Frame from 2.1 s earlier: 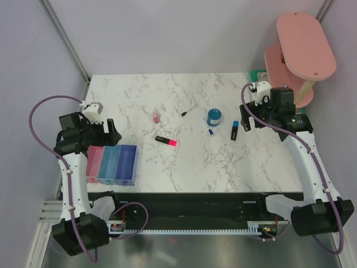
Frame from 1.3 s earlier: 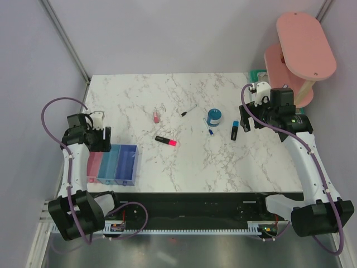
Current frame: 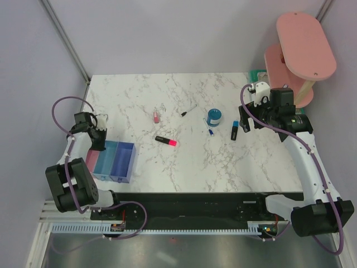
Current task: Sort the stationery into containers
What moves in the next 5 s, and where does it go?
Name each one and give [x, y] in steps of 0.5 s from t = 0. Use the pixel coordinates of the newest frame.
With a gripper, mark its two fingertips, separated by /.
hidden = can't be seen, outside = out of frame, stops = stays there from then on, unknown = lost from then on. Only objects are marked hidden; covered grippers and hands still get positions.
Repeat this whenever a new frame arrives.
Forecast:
four-compartment pink and blue organizer: [100, 159] [100, 144] [107, 129] [116, 116] [123, 107] [131, 103] [141, 102] [148, 103] [154, 104] [152, 105] [148, 105]
small pink eraser: [156, 117] [156, 117] [156, 117] [156, 117] [156, 117] [156, 117] [157, 119] [158, 121] [161, 122] stops
robot's left gripper: [103, 149]/[103, 149] [101, 133]/[101, 133] [106, 121]/[106, 121] [113, 108]/[113, 108] [117, 99]/[117, 99] [131, 94]/[131, 94] [140, 93]/[140, 93] [150, 94]/[150, 94] [157, 95]/[157, 95] [154, 96]/[156, 96] [141, 101]/[148, 101]
robot's right gripper: [240, 123]/[258, 115] [240, 123]/[258, 115] [238, 124]/[256, 116] [236, 121]/[254, 114] [235, 120]/[252, 113] [233, 120]/[250, 113] [233, 119]/[249, 111] [225, 122]/[240, 114] [218, 116]/[232, 108] [202, 104]/[216, 95] [194, 102]/[208, 96]

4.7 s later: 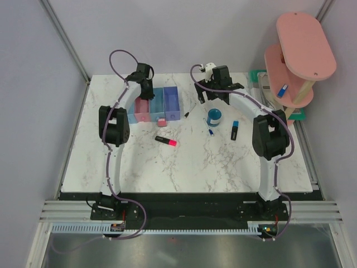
white pen with black cap: [191, 110] [191, 110] [191, 110] hidden hidden hidden hidden hidden hidden [167, 104] [167, 104]
robot's left gripper: [148, 99]/[151, 99] [141, 102]/[149, 101] [143, 102]/[150, 101] [143, 98]/[150, 97] [143, 93]/[151, 92] [136, 88]/[145, 88] [116, 94]/[123, 94] [107, 96]/[114, 96] [106, 98]/[114, 99] [105, 100]/[112, 100] [105, 105]/[111, 105]
robot's right gripper: [199, 98]/[214, 91] [186, 107]/[200, 101] [183, 111]/[196, 106] [184, 114]/[195, 110] [189, 112]/[189, 112] [191, 110]/[191, 110] [189, 94]/[189, 94] [173, 88]/[173, 88] [169, 96]/[169, 96] [165, 101]/[172, 97] [173, 101]/[181, 96]

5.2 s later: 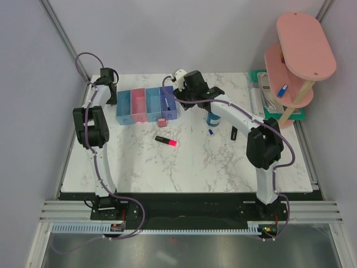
four-compartment pink and blue organizer: [147, 105] [155, 105] [161, 104] [165, 104] [169, 104] [179, 103] [184, 103] [187, 103] stops
white pen with black cap: [167, 104] [175, 103] [181, 103] [185, 103] [188, 103] [200, 103] [204, 104] [207, 104] stops
white pen with blue cap: [208, 127] [208, 127] hidden hidden hidden hidden hidden hidden hidden [212, 103] [212, 104]
round blue jar: [214, 118] hidden hidden hidden hidden [216, 118] [220, 119] stops
robot's left gripper: [105, 105]/[112, 105] [113, 103]/[119, 103] [122, 102]/[128, 103] [125, 102]/[131, 102] [129, 101]/[135, 102] [140, 100]/[145, 102] [147, 100]/[152, 102] [147, 101]/[153, 103] [143, 104]/[151, 106] [139, 108]/[147, 111] [151, 114]/[156, 122]
robot's right gripper: [182, 104]/[189, 98] [204, 132]/[210, 127] [209, 135]/[214, 131] [210, 132]/[212, 130] [212, 129]/[212, 128] [208, 102]/[208, 102] [205, 101]/[205, 101] [208, 96]/[209, 96] [210, 101]/[211, 100] [205, 103]/[216, 99] [206, 100]/[221, 92]

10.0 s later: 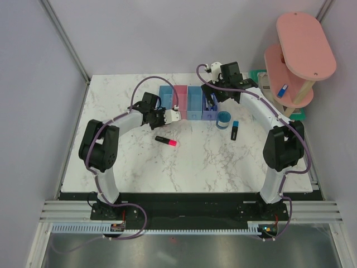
four-compartment pink and blue organizer: [187, 103] [187, 103] [187, 103] [187, 103] [187, 105] [187, 106] [187, 106] [187, 106] [187, 106] [189, 108] [190, 109]
white pen with black cap: [207, 104] [207, 104] [207, 104] [207, 104] [207, 104] [206, 104] [206, 104] [206, 104] [206, 105] [208, 108] [210, 111]
robot's left gripper: [162, 122]/[163, 125] [165, 103]/[165, 106] [167, 97]/[168, 100] [166, 101]/[166, 103] [164, 103]/[166, 112] [164, 101]/[167, 112] [165, 87]/[171, 99] [149, 82]/[157, 93] [140, 87]/[148, 97] [144, 93]/[151, 103] [147, 95]/[154, 105]
robot's right gripper: [208, 102]/[223, 93] [211, 104]/[226, 95] [212, 105]/[228, 96] [212, 105]/[227, 96] [213, 107]/[228, 98] [213, 104]/[229, 97] [211, 101]/[226, 94] [212, 104]/[227, 97] [212, 108]/[226, 101] [212, 112]/[227, 105] [214, 117]/[228, 110]

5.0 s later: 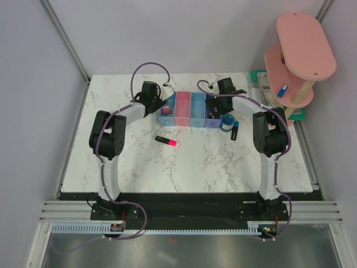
round blue jar: [227, 123] [227, 123] [227, 123] [227, 123] [227, 123] [227, 123] [231, 124] [216, 113] [202, 105] [200, 99] [201, 100]
robot's left gripper: [147, 95]/[154, 105] [146, 99]/[154, 109] [140, 94]/[149, 104] [131, 95]/[142, 106] [129, 99]/[140, 110] [128, 104]/[138, 114] [132, 107]/[142, 118] [155, 112]/[166, 129] [173, 105]/[183, 125] [185, 100]/[196, 120] [189, 100]/[200, 119]
robot's right gripper: [214, 117]/[228, 110] [215, 106]/[231, 99] [225, 115]/[238, 104] [226, 125]/[235, 111] [224, 131]/[231, 119] [224, 128]/[230, 119] [228, 130]/[235, 120] [211, 113]/[216, 105] [202, 107]/[202, 105] [201, 99]/[200, 98] [201, 101]/[200, 100]

